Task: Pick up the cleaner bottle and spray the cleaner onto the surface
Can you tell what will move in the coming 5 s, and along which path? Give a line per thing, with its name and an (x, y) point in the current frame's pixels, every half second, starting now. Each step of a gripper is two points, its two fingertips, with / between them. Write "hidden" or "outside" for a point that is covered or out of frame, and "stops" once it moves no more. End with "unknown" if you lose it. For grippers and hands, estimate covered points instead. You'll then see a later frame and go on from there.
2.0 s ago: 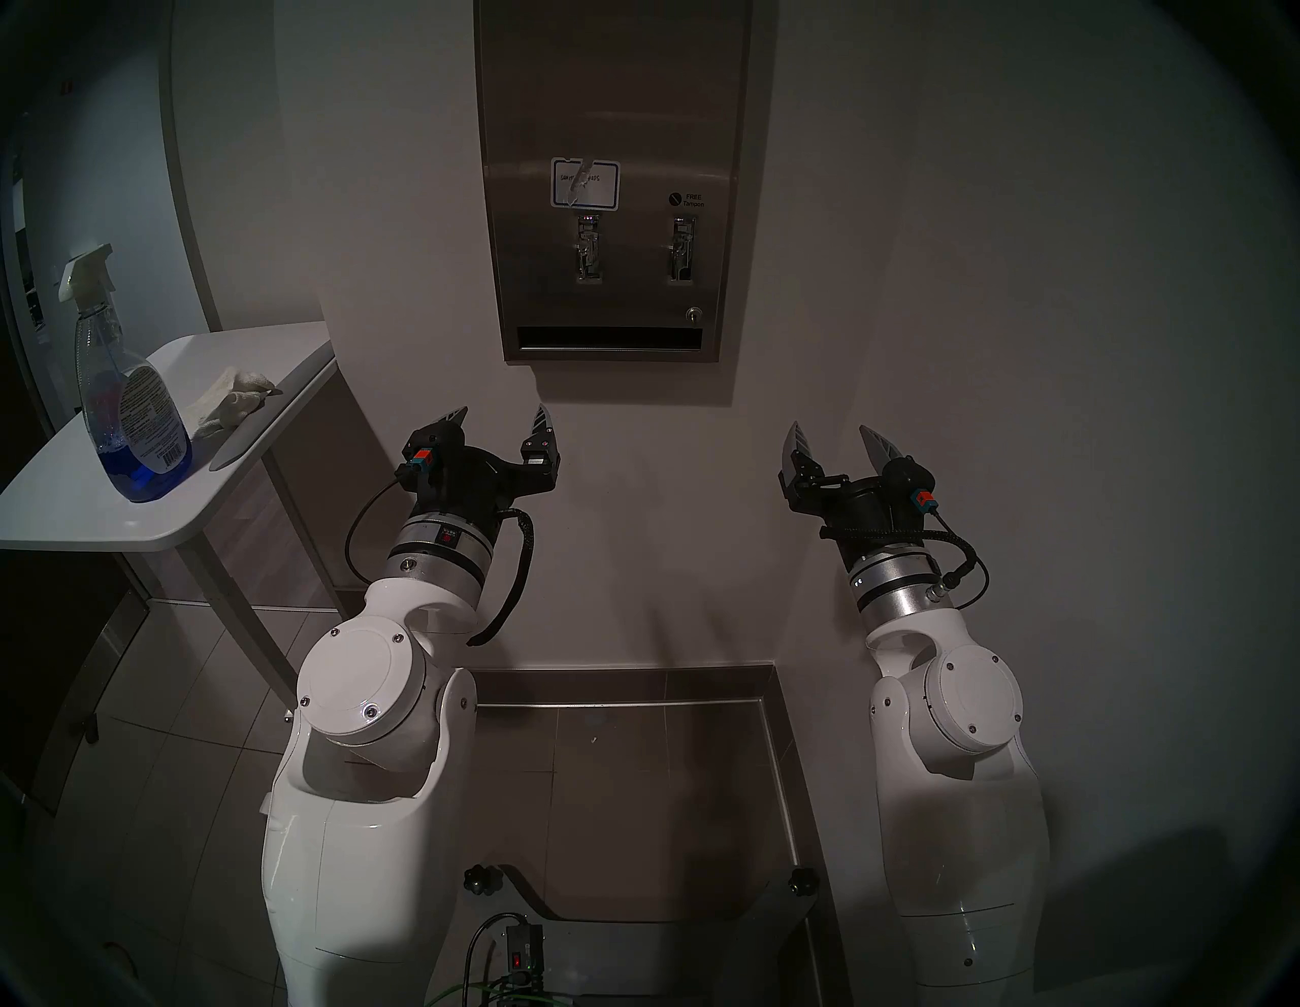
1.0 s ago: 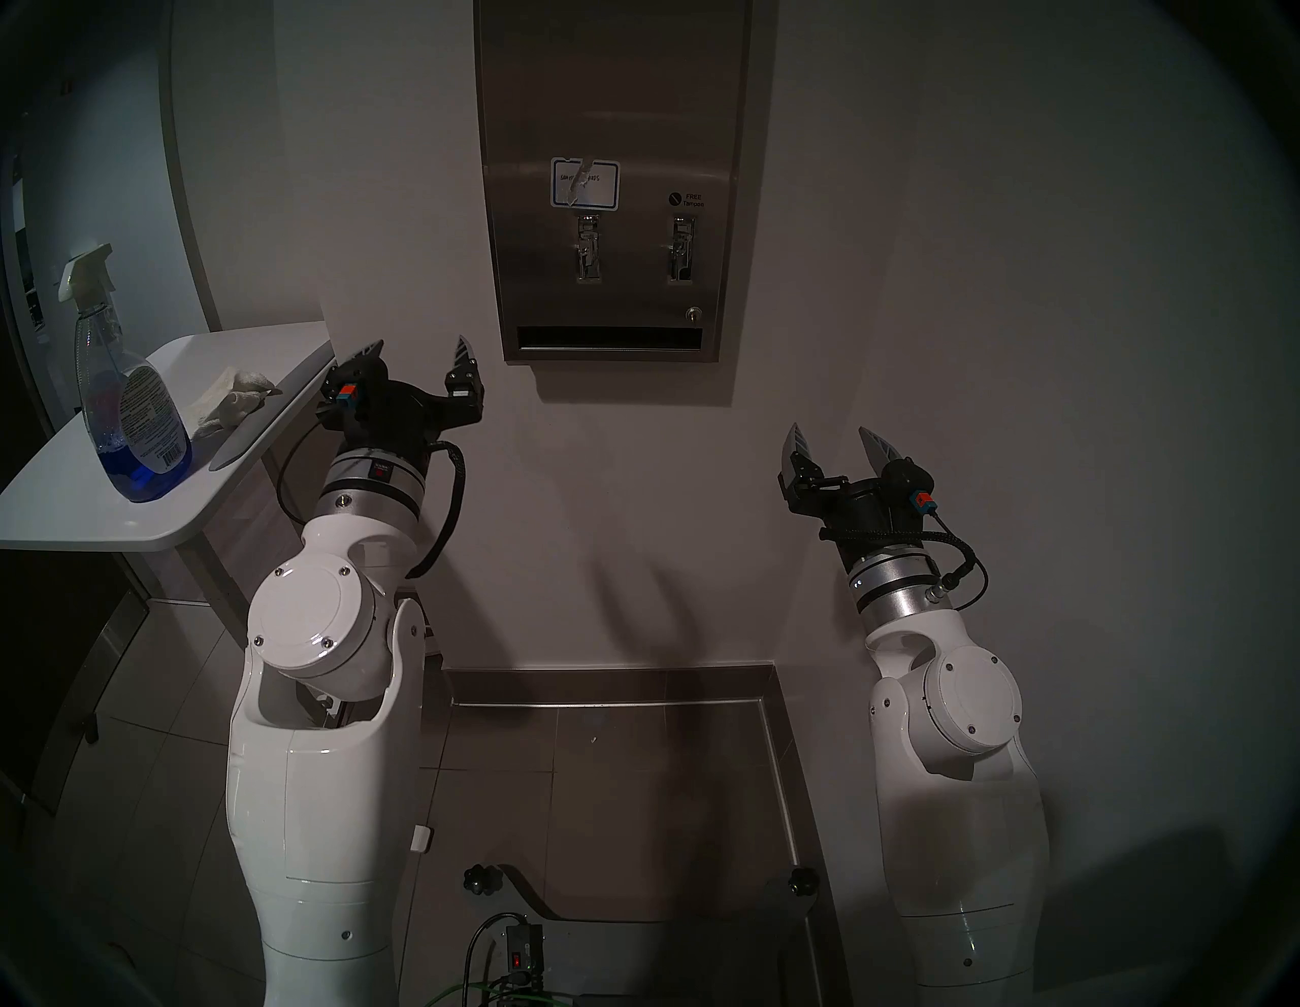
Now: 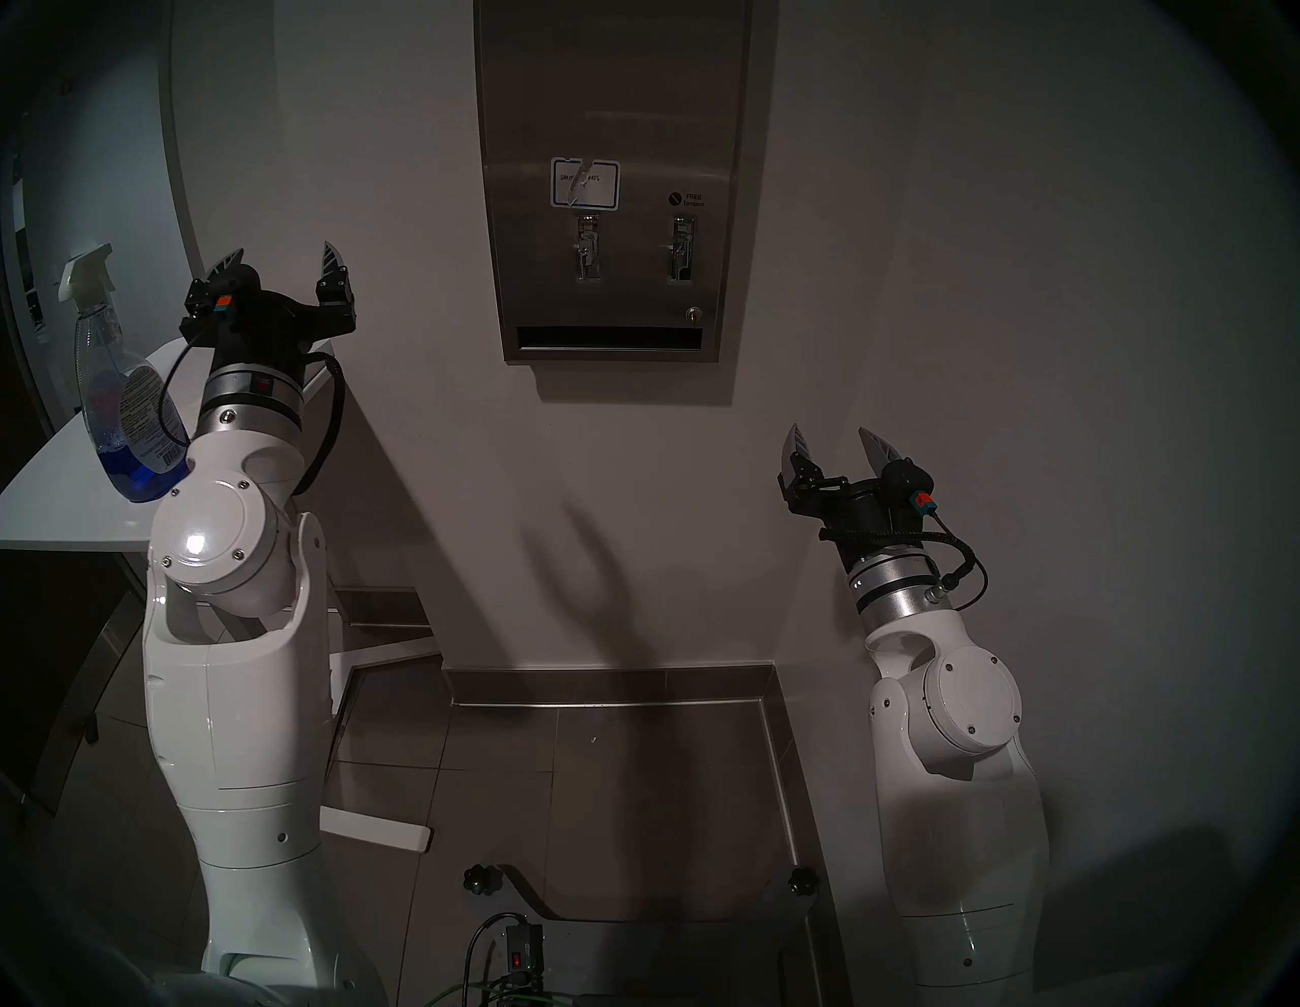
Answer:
spray bottle with blue cleaner: (126, 396) (126, 396) (126, 396) (126, 396) (126, 396) (128, 393) (130, 390) (134, 388) (143, 382) (153, 377) (163, 370)
robot's left gripper: (230, 274)/(317, 268) (182, 255)/(265, 252) outside/(155, 228) outside/(121, 260) outside/(103, 300) (89, 335)/(133, 314) (94, 330)/(143, 312) (91, 340)/(137, 323) (106, 341)/(160, 326) (114, 334)/(151, 324) (118, 332)/(138, 327)

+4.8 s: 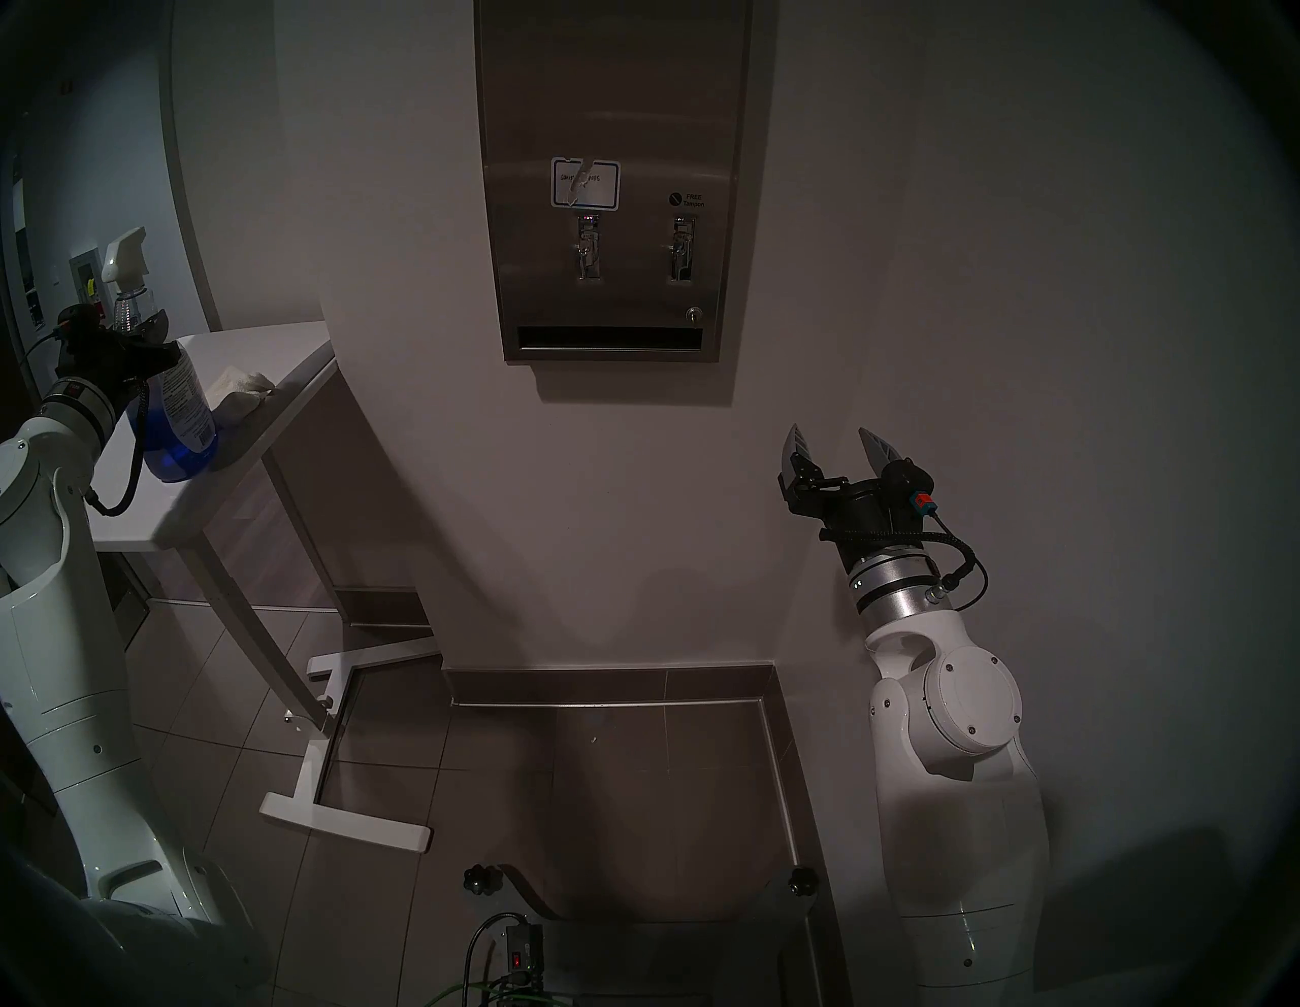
spray bottle with blue cleaner: (158, 374) (169, 365) (186, 343) (250, 278) (367, 245) (461, 247) (518, 260) (542, 271) (562, 266) (563, 237) (564, 225)
robot's left gripper: (118, 331)/(144, 325) (113, 334)/(133, 327) (142, 300)/(164, 295) (210, 227)/(236, 224) (332, 198)/(360, 197) (436, 201)/(464, 200) (487, 219)/(516, 218) (523, 243)/(551, 242) (542, 225)/(569, 225) (545, 191)/(573, 191) (545, 179)/(573, 179)

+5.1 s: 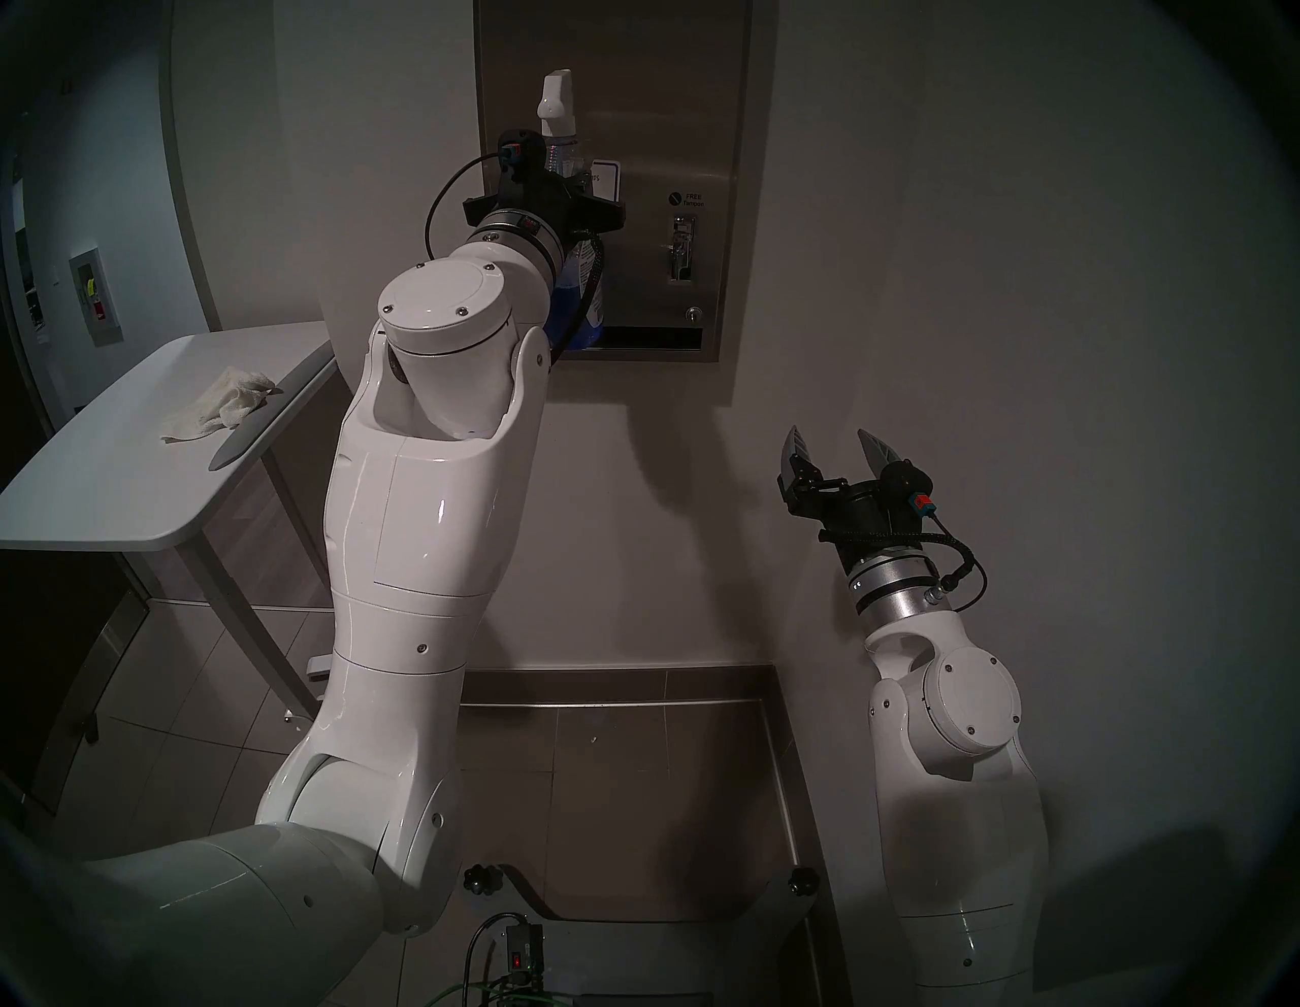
robot's right gripper: (871, 458)/(807, 455) (871, 458)/(807, 455) (871, 458)/(807, 455) (864, 432)/(800, 430) (864, 384)/(799, 384) (872, 347)/(806, 346) (857, 320)/(792, 319) (848, 302)/(785, 299) (838, 283)/(777, 281) (831, 255)/(772, 256) (801, 234)/(749, 238)

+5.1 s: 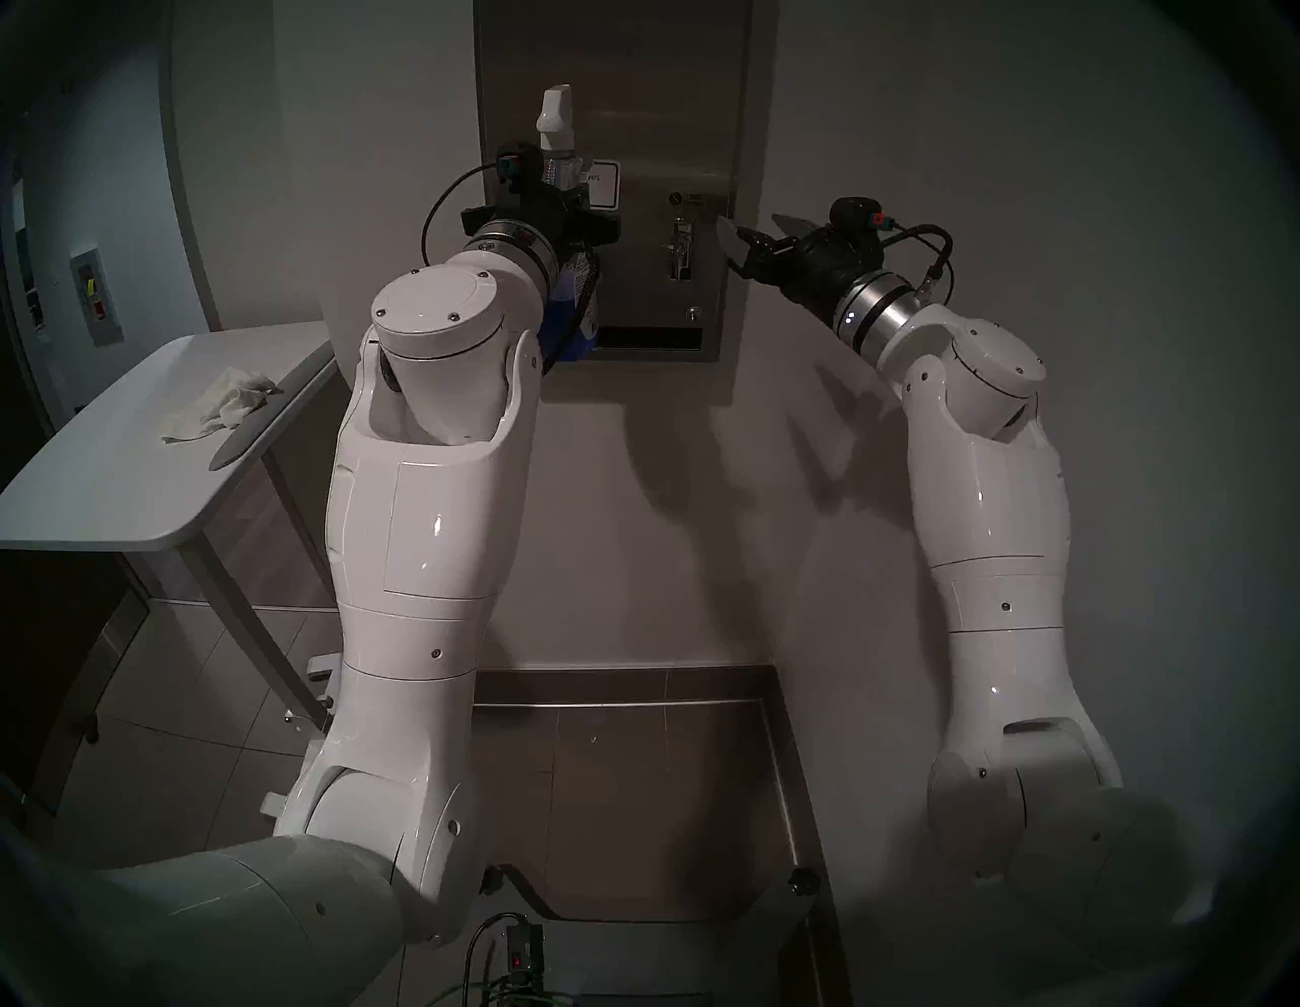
robot's right gripper: (797, 231)/(746, 234) (758, 205)/(718, 204) (738, 207)/(708, 198) (728, 192)/(702, 179) (698, 177)/(673, 162) (698, 165)/(675, 149) (690, 164)/(670, 149) (679, 161)/(668, 147) (636, 174)/(622, 180) (638, 183)/(630, 205) (637, 168)/(630, 189)

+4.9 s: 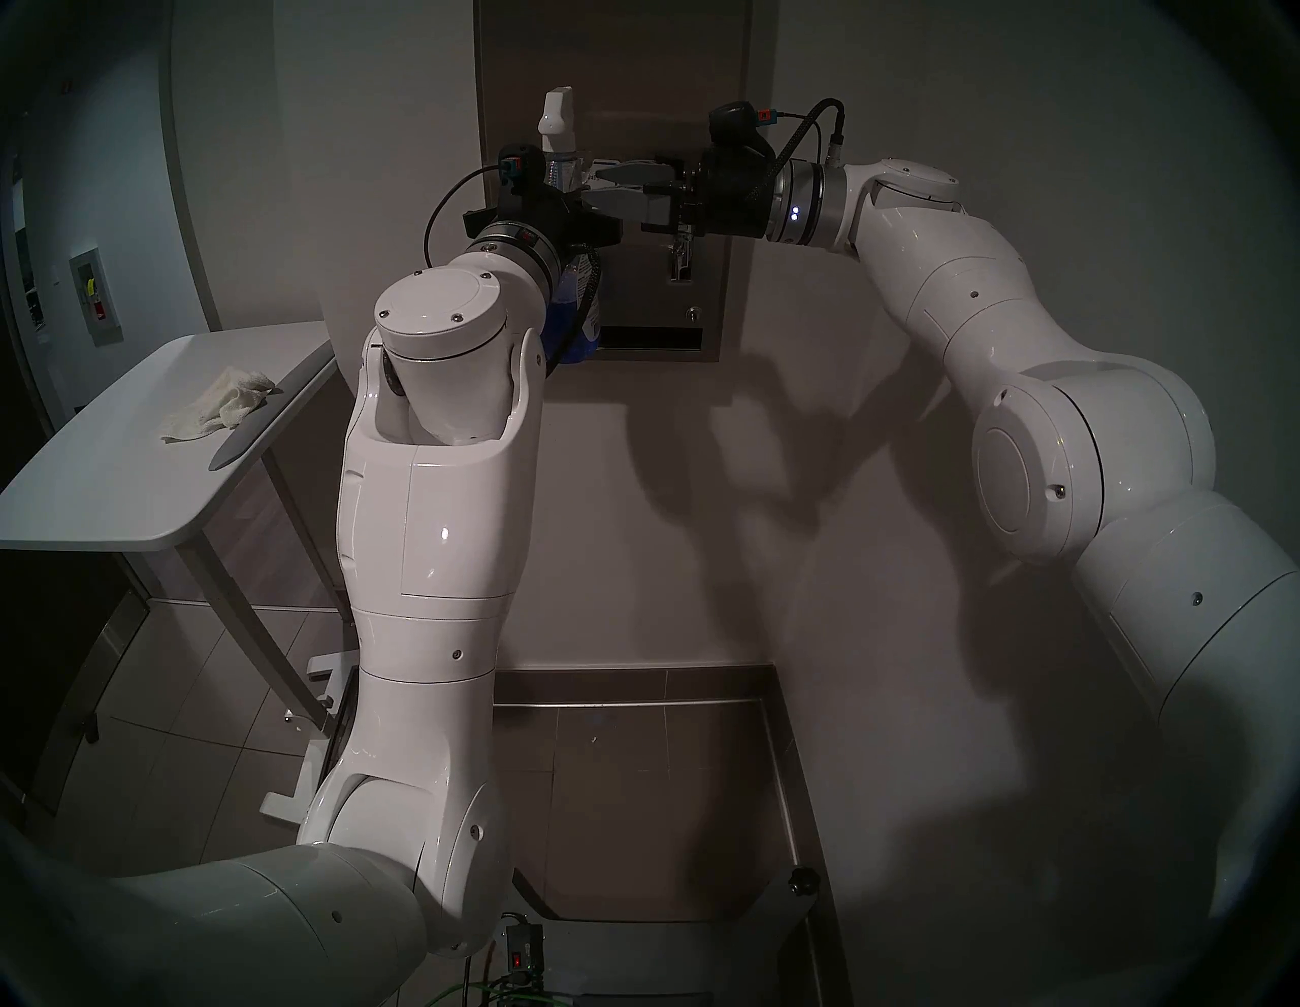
robot's right gripper: (639, 177)/(632, 198) (631, 121)/(622, 139) (630, 115)/(620, 130) (618, 114)/(607, 128) (628, 127)/(617, 140) (631, 135)/(617, 146) (623, 147)/(606, 155) (618, 153)/(598, 158) (602, 149)/(580, 153) (591, 148)/(567, 151) (580, 152)/(572, 153)

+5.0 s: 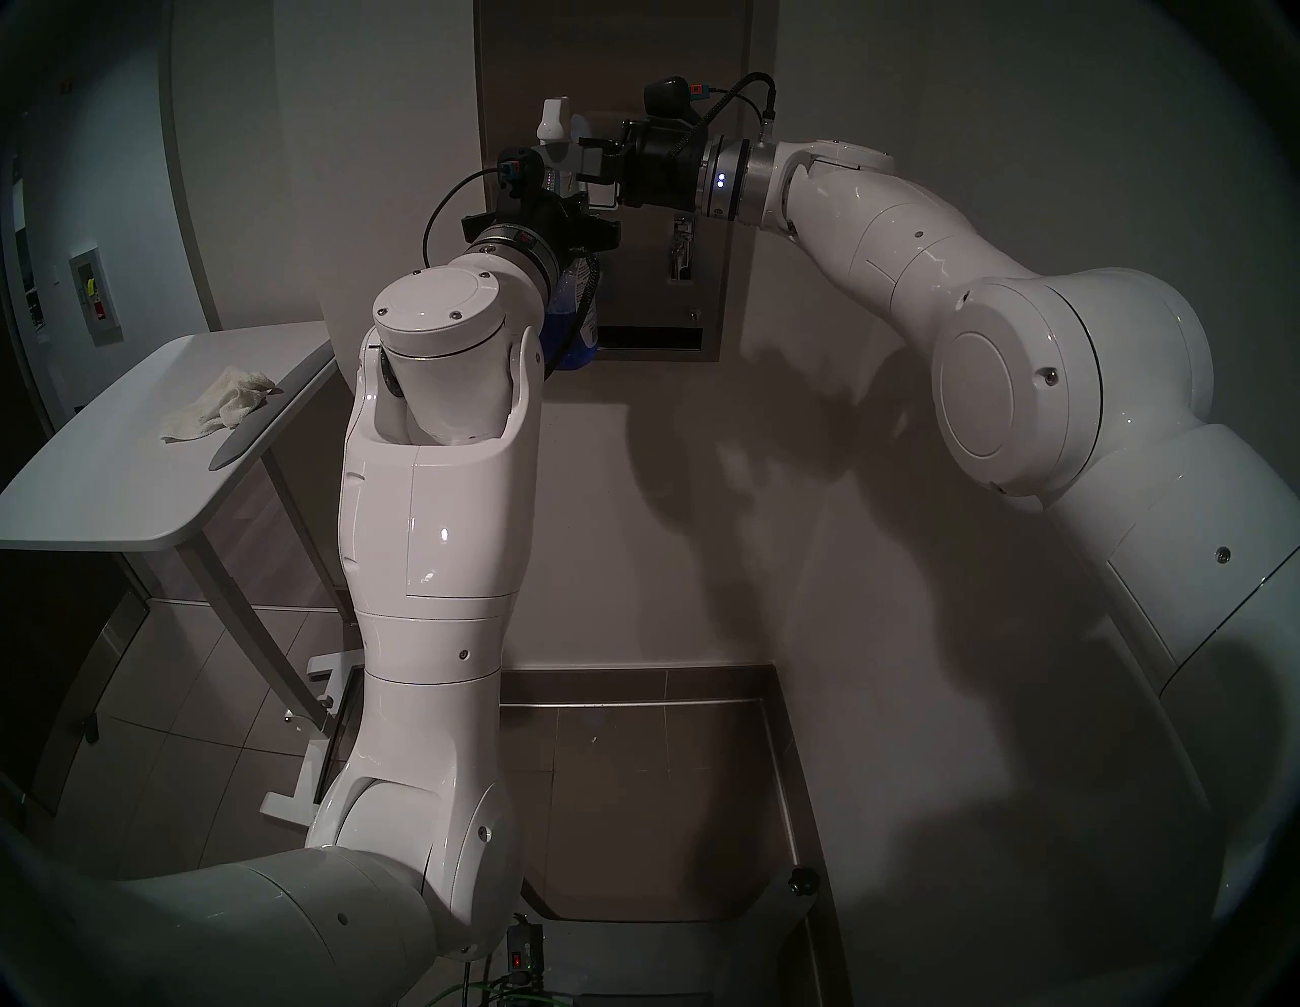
robot's right gripper: (580, 152)/(572, 153) (596, 150)/(573, 152) (589, 152)/(582, 153) (606, 147)/(585, 151) (636, 142)/(619, 147) (676, 138)/(663, 144) (678, 117)/(660, 131) (682, 129)/(657, 150) (698, 142)/(671, 171) (687, 231)/(665, 264) (684, 262)/(659, 294)

